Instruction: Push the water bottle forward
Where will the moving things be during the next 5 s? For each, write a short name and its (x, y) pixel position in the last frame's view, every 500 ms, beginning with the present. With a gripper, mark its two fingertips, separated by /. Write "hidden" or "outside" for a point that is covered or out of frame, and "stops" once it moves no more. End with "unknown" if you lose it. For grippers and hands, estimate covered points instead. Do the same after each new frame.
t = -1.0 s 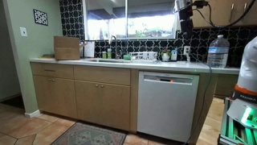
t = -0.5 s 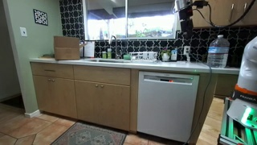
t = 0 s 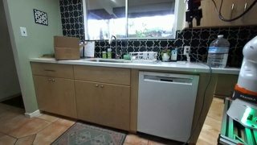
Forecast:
gripper: (198, 26)/(191, 29) (214, 15)/(204, 18) (220, 13)/(209, 16) (221, 16)/(209, 19) (225, 29)/(211, 33) (221, 35)/(208, 36) (221, 41)/(209, 41) (224, 44)/(212, 45) (224, 44)/(212, 45) (226, 46)/(214, 48) (224, 50)/(212, 51)

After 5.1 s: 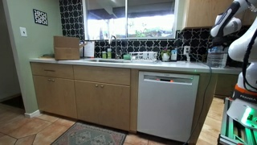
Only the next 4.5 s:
large clear water bottle: (217, 52) (214, 52) (211, 52) stops
gripper: (223, 51)/(211, 52) (220, 51)/(209, 51) (214, 51)/(205, 50) (214, 51)/(204, 50) (213, 51)/(204, 50) (213, 51)/(205, 50) (213, 51)/(203, 51) (217, 49)/(207, 51) (214, 42)/(204, 44) (212, 37)/(204, 38)

